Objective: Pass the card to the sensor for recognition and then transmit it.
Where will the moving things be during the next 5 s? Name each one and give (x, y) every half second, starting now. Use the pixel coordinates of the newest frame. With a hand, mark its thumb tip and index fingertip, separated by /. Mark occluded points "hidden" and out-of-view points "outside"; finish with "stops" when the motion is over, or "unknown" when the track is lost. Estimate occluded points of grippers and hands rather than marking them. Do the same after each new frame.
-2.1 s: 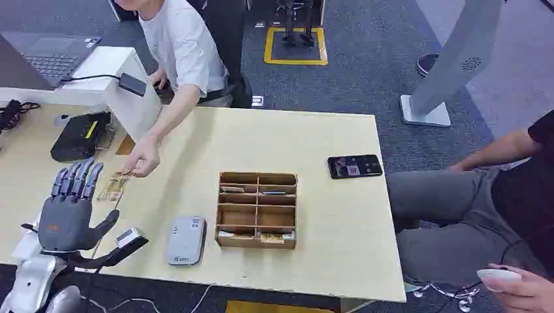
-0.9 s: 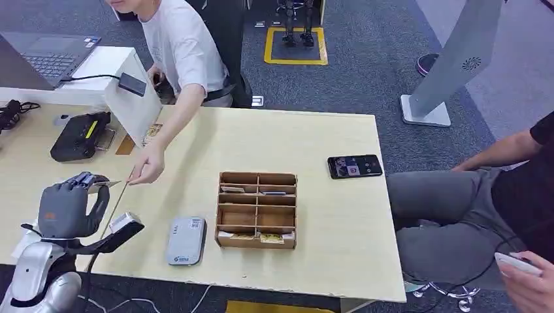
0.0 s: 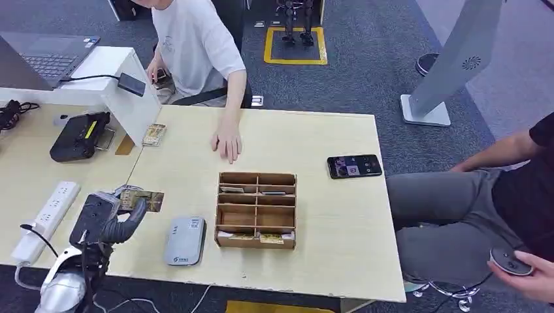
gold patterned card: (141, 201) (157, 216) (161, 222) (166, 229) (162, 231) (160, 232) (162, 233) (163, 235) (150, 204) (107, 130) (99, 100)
round white controller: (511, 262) (497, 263) (481, 273) (465, 284) (462, 287) (461, 288) (461, 289) (482, 276) (501, 238) (462, 184) (450, 169)
dark slim smartphone: (163, 79) (163, 75) (161, 71) (159, 66) (158, 64) (155, 56) (153, 52) (151, 49) (152, 58) (154, 79) hidden
five-fingered robot hand: (143, 200)/(138, 190) (158, 215)/(156, 206) (163, 222)/(160, 213) (168, 229)/(164, 220) (163, 230)/(158, 222) (161, 231)/(156, 224) (162, 232)/(157, 225) (163, 233)/(158, 226) (154, 205)/(150, 196) (111, 130)/(107, 121) (100, 103)/(101, 94)
left hand of person in white: (162, 72)/(154, 82) (168, 69)/(157, 76) (169, 65)/(159, 73) (170, 61)/(161, 70) (164, 58)/(160, 68) (159, 52)/(151, 61) (158, 48)/(148, 57) (158, 45)/(146, 51) (158, 53)/(146, 57) (155, 72)/(146, 71) (156, 77)/(148, 78)
right hand of person in white: (214, 149)/(222, 157) (214, 149)/(222, 158) (212, 153)/(220, 163) (210, 157)/(219, 168) (210, 160)/(220, 170) (211, 161)/(221, 170) (212, 161)/(221, 170) (212, 161)/(221, 170) (212, 155)/(218, 165) (213, 141)/(211, 151) (153, 102)/(153, 114)
hand of person in black: (516, 252)/(489, 264) (500, 254)/(478, 271) (483, 264)/(466, 281) (465, 275)/(453, 291) (461, 278)/(450, 295) (460, 280)/(449, 296) (460, 280)/(449, 296) (482, 266)/(463, 278) (506, 228)/(480, 232) (474, 180)/(446, 180) (464, 168)/(436, 165)

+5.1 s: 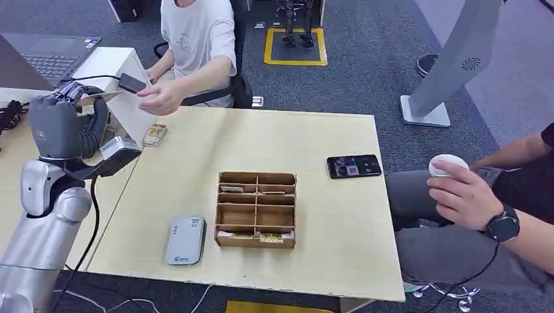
gold patterned card: (100, 96) (109, 91) (139, 95) (157, 112) (157, 118) (156, 121) (156, 125) (155, 128) (154, 132) stops
round white controller: (449, 168) (454, 178) (497, 186) (541, 187) (513, 197) (500, 198) (495, 196) (486, 198) (476, 200) (468, 203) (464, 205)
dark slim smartphone: hidden hidden (126, 42) (127, 34) (129, 29) (128, 25) (127, 21) (126, 23) (126, 25) stops
five-fingered robot hand: (100, 99)/(101, 91) (109, 96)/(111, 86) (122, 113)/(105, 73) (169, 187)/(158, 131) (203, 255)/(214, 206) (214, 264)/(231, 220) (220, 262)/(240, 221) (227, 267)/(246, 225) (234, 275)/(252, 229) (240, 279)/(256, 230) (239, 270)/(248, 219)
left hand of person in white: (156, 78)/(148, 79) (148, 68)/(140, 68) (134, 48)/(132, 52) (129, 30)/(128, 38) (133, 24)/(131, 33) (131, 20)/(128, 29) (127, 15)/(124, 25) (125, 16)/(125, 26) (122, 18)/(127, 29) stops
right hand of person in white: (138, 93)/(139, 105) (118, 86)/(119, 101) (141, 92)/(140, 100) (156, 105)/(159, 114) (155, 110)/(157, 119) (156, 113)/(157, 122) (156, 116)/(159, 126) (154, 120)/(157, 132) (151, 125)/(154, 139) (148, 129)/(151, 144) (146, 129)/(147, 143)
hand of person in black: (463, 168)/(435, 163) (468, 177)/(438, 174) (509, 184)/(479, 180) (548, 184)/(524, 180) (522, 194)/(497, 192) (509, 196)/(485, 194) (503, 194)/(480, 192) (495, 195)/(471, 194) (485, 197)/(461, 197) (477, 199)/(452, 199) (474, 202)/(449, 202)

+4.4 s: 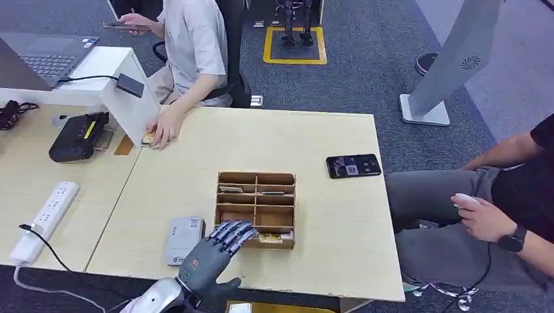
dark slim smartphone: (126, 27) (126, 27) (127, 28) (128, 27) (129, 28) (129, 33) (128, 38) (129, 41) (131, 34) stops
five-fingered robot hand: (240, 281)/(257, 232) (239, 272)/(250, 221) (238, 264)/(243, 212) (235, 260)/(240, 210) (233, 263)/(240, 214) (233, 264)/(239, 215) (232, 264)/(239, 216) (232, 265)/(239, 217) (232, 265)/(242, 219) stops
left hand of person in white: (120, 20)/(128, 31) (124, 21)/(128, 32) (127, 22)/(127, 32) (128, 22)/(128, 32) (129, 23)/(126, 31) (127, 27)/(126, 36) (126, 31)/(126, 41) (125, 33)/(126, 44) (125, 27)/(126, 37) stops
right hand of person in white: (148, 129)/(152, 144) (146, 129)/(148, 143) (144, 129)/(143, 143) stops

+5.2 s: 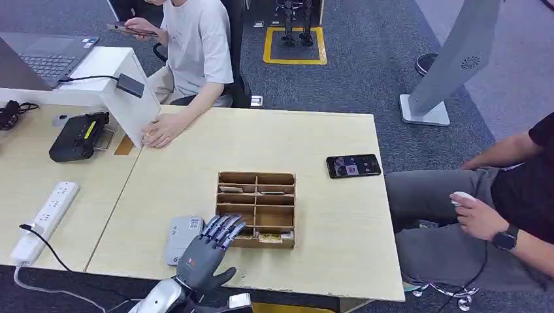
yellow printed card: (243, 236) (243, 236) (243, 236) (243, 236) (243, 236) (243, 236) (243, 236) (242, 238) (239, 241) (234, 236) (196, 197)
round white controller: (464, 200) (463, 195) (461, 194) (459, 194) (457, 195) (456, 195) (456, 197) (456, 202) (473, 203) (547, 197) hidden
dark slim smartphone: (132, 30) (132, 31) (130, 36) (131, 36) (131, 35) (132, 34) (134, 34) (136, 36) (138, 36) (138, 38) (147, 58)
five-fingered robot hand: (235, 270)/(244, 224) (235, 270)/(245, 225) (238, 265)/(248, 219) (238, 263)/(247, 217) (239, 261)/(247, 215) (239, 261)/(247, 214) (240, 261)/(247, 214) (239, 255)/(246, 224) (236, 245)/(241, 238) (229, 238)/(234, 231) (183, 199)/(189, 194)
left hand of person in white: (126, 24)/(126, 34) (128, 26)/(126, 35) (135, 23)/(132, 42) (134, 25)/(132, 41) (132, 27)/(132, 40) (133, 29)/(131, 39) (136, 29)/(128, 39) (133, 28)/(130, 39) (132, 31)/(132, 40) (135, 35)/(138, 43) (137, 48)/(138, 54)
hand of person in black: (474, 199)/(451, 196) (474, 195)/(450, 191) (472, 194)/(448, 190) (469, 194)/(446, 191) (467, 195)/(444, 192) (466, 195)/(443, 192) (467, 196)/(444, 195) (467, 201)/(444, 201) (485, 202)/(460, 201) (553, 193)/(532, 192) (553, 197)/(551, 212)

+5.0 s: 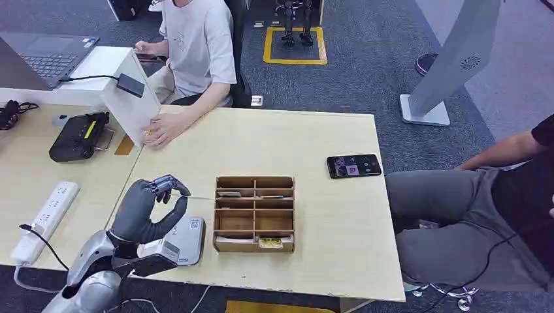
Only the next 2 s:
yellow printed card: (196, 197) (142, 170) (132, 133) (145, 137) (156, 141)
five-fingered robot hand: (183, 199)/(189, 194) (138, 173)/(144, 168) (125, 136)/(130, 131) (120, 150)/(103, 118) (116, 162)/(81, 108)
left hand of person in white: (137, 48)/(138, 54) (151, 78)/(145, 80) stops
right hand of person in white: (145, 128)/(146, 142) (175, 125)/(169, 137) (132, 114)/(135, 140) (149, 124)/(151, 141) (162, 132)/(164, 142)
hand of person in black: (553, 197)/(551, 212) (521, 208)/(488, 205) (518, 206)/(485, 203) outside outside

